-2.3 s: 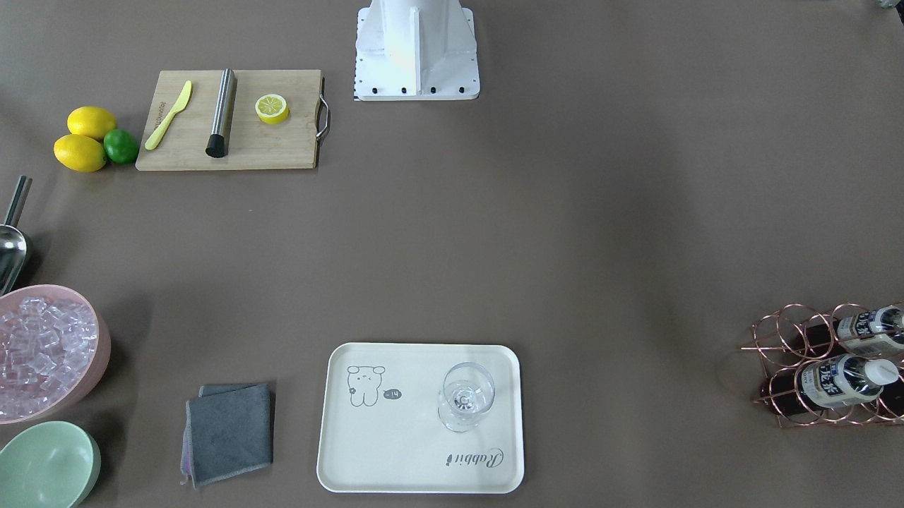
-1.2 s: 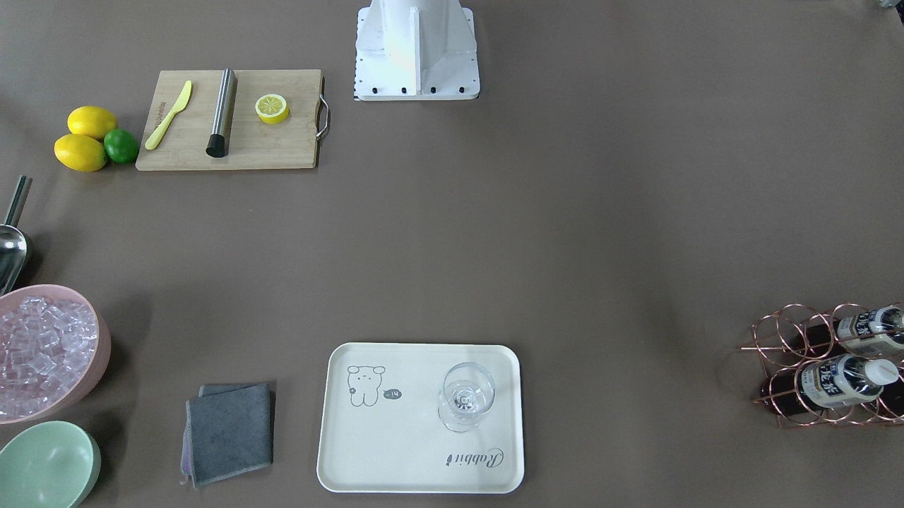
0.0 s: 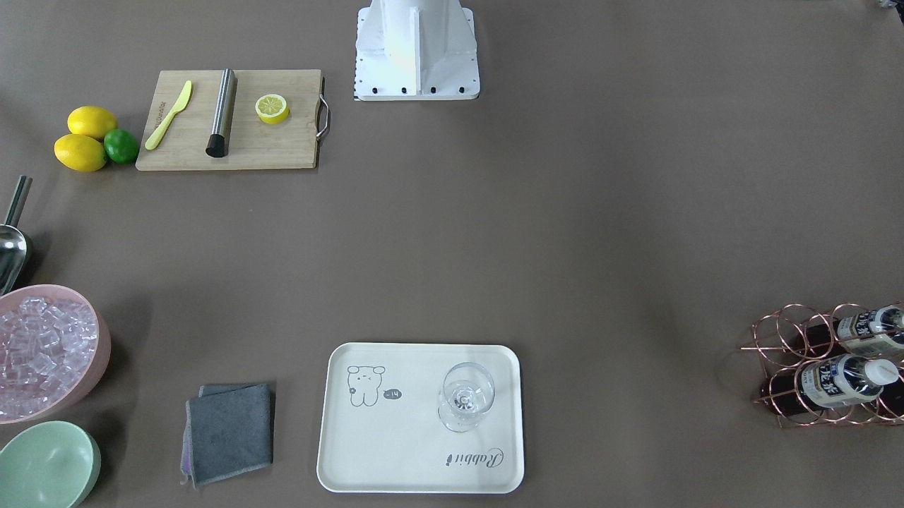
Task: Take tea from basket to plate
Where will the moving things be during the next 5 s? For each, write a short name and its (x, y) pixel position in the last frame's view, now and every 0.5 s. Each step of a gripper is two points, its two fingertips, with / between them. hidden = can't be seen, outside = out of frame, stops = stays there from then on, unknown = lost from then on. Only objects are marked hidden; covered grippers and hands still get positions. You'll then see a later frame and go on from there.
copper wire basket: (833, 364) (833, 364) (833, 364) (833, 364) (833, 363) (833, 362) (830, 344) (799, 314) (750, 280) (636, 247) (496, 215)
tea bottle with white cap: (828, 384) (828, 384) (828, 384) (828, 384) (828, 382) (828, 381) (821, 366) (777, 339) (708, 311) (586, 275) (441, 237)
tea bottle with white cap: (863, 333) (863, 333) (863, 333) (863, 333) (862, 331) (862, 329) (856, 314) (817, 284) (755, 249) (640, 216) (501, 185)
tea bottle with white cap: (894, 398) (894, 398) (894, 398) (894, 398) (894, 397) (894, 395) (892, 377) (867, 346) (827, 312) (712, 278) (563, 243)
robot's left gripper: outside outside outside outside outside outside outside outside outside/(892, 230) (710, 209)/(703, 193) (526, 172)/(524, 158)
robot's right gripper: outside outside outside outside outside outside outside (24, 188)/outside (55, 186)/outside (69, 182)/(6, 234) (124, 181)/(68, 234)

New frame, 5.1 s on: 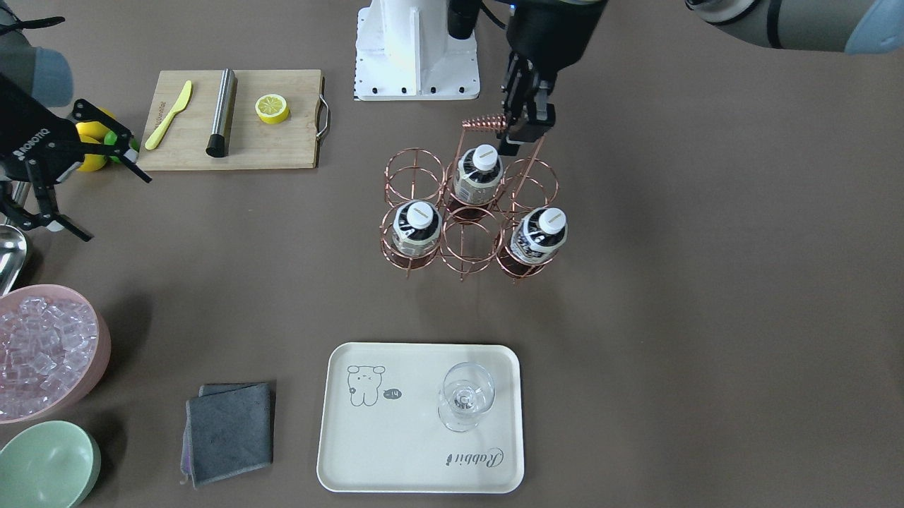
copper wire basket: (470, 209) (438, 189) (410, 171) (412, 174) (414, 177) stops
tea bottle with white cap: (415, 230) (383, 211) (355, 195) (358, 198) stops
tea bottle with white cap: (476, 179) (441, 163) (411, 150) (413, 151) (414, 153) (415, 154) (415, 154) (415, 154) (413, 155) stops
tea bottle with white cap: (537, 237) (499, 214) (466, 195) stops
robot's left gripper: (500, 162)/(498, 148) (419, 124)/(419, 112) (411, 124)/(411, 113) (416, 132)/(415, 120) (419, 137)/(418, 125) stops
robot's right gripper: (146, 183)/(91, 236) (241, 189)/(189, 237) (281, 179)/(231, 225) (309, 164)/(263, 210) (330, 159)/(285, 202) (361, 154)/(316, 196) (373, 160)/(328, 200) (376, 162)/(332, 202) (376, 173)/(336, 207) (371, 185)/(353, 201) (369, 176)/(352, 190)

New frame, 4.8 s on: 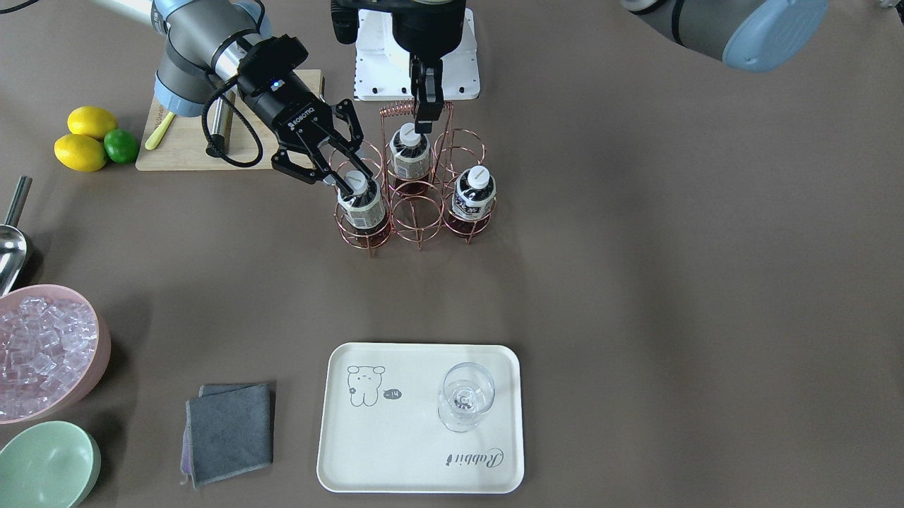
copper wire basket: (415, 182) (415, 184) (414, 185) (413, 184) (411, 183) (435, 192) (459, 200) (517, 222) (650, 264) (774, 266) (827, 273)
tea bottle with white cap: (362, 205) (354, 198) (331, 213) (299, 238) (268, 263) (300, 311) (333, 359) (358, 391) (364, 387) stops
tea bottle with white cap: (410, 158) (408, 160) (407, 160) (409, 159) (410, 158) (437, 166) (465, 175) (523, 196) (655, 234) (786, 236) (854, 244)
tea bottle with white cap: (473, 196) (472, 196) (472, 196) (474, 197) (475, 198) (502, 214) (529, 230) (592, 257) (735, 297) (855, 305) (885, 314)
robot's left gripper: (420, 138)/(419, 127) (420, 139)/(419, 127) (420, 138)/(419, 126) (420, 138)/(419, 126) (420, 137)/(419, 125) (423, 138)/(422, 126) (459, 144)/(458, 132) (561, 167)/(558, 153) (750, 202)/(743, 186) outside outside
robot's right gripper: (370, 178)/(354, 193) (365, 162)/(347, 177) (340, 158)/(320, 174) (308, 160)/(285, 178) (266, 221)/(240, 239) (279, 298)/(254, 316) (329, 370)/(303, 387) (365, 377)/(341, 392) (371, 374)/(348, 388) (391, 354)/(341, 385) (395, 342)/(333, 381)

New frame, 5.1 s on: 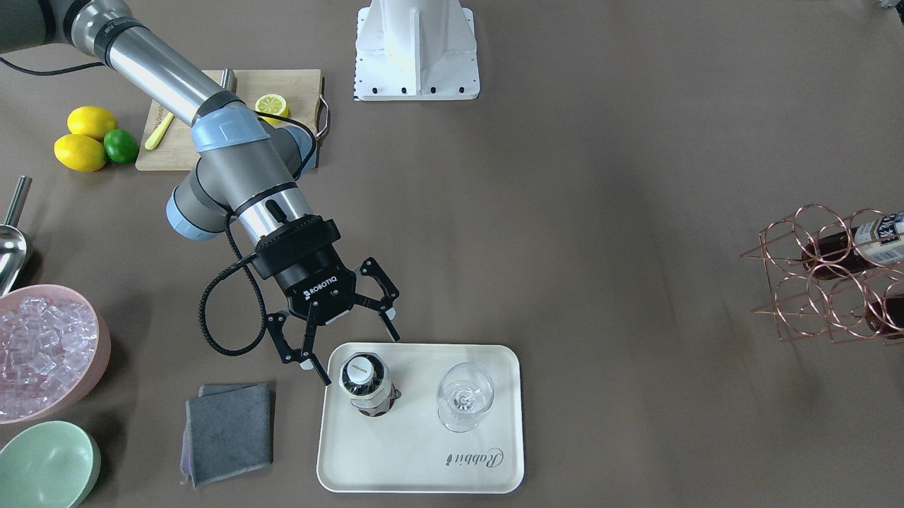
copper wire basket: (836, 274) (844, 294) (848, 312) (845, 327) (843, 334) (843, 334) (842, 333) stops
tea bottle with white cap: (866, 246) (870, 268) (872, 287) (870, 299) stops
tea bottle with white cap: (890, 316) (895, 335) (898, 349) (896, 358) stops
robot's right gripper: (394, 341)/(333, 380) (374, 287)/(310, 328) (282, 228)/(218, 256) (153, 244)/(92, 248) (1, 226)/outside outside outside outside outside stops

